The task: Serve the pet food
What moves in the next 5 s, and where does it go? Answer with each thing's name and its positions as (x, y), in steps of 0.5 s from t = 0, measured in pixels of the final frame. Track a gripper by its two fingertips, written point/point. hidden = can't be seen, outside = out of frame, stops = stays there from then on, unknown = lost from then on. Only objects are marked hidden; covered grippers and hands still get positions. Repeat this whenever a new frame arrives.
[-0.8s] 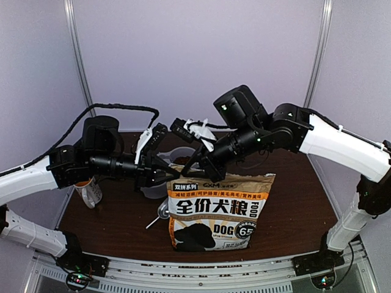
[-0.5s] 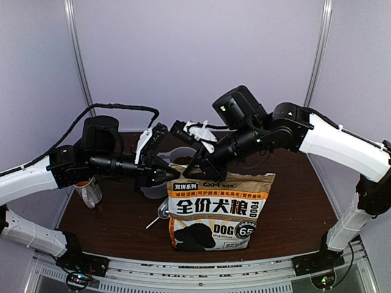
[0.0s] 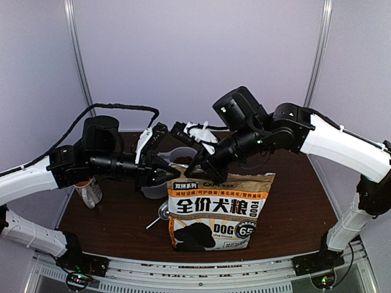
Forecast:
robot's left gripper: (179, 173)/(179, 173) (179, 173)/(179, 173) (178, 173)/(178, 173) (178, 173)/(178, 173) (177, 173)/(177, 173) (177, 173)/(177, 173) (177, 172)/(177, 173) (177, 172)/(177, 173) (176, 173)/(176, 173) (175, 173)/(175, 174) (180, 161)/(183, 175)
robot's right gripper: (188, 172)/(188, 172) (197, 172)/(197, 172) (207, 172)/(209, 169) (212, 171)/(212, 171) (229, 171)/(229, 171) (233, 171)/(234, 170) (241, 171)/(242, 169) (249, 171)/(250, 169) (256, 170)/(258, 168) (258, 174)/(265, 162) (217, 175)/(226, 156)

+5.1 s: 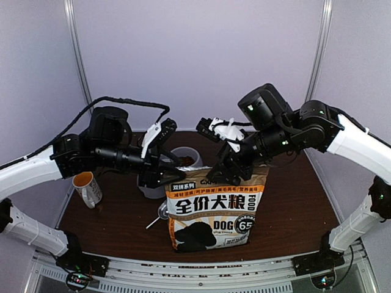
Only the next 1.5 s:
robot's left gripper: (181, 163)/(185, 176) (162, 135)/(169, 152) (108, 133)/(124, 133) (62, 154)/(82, 148)
robot's right gripper: (208, 177)/(217, 158) (198, 160)/(211, 138) (248, 126)/(268, 123) (304, 145)/(322, 151)

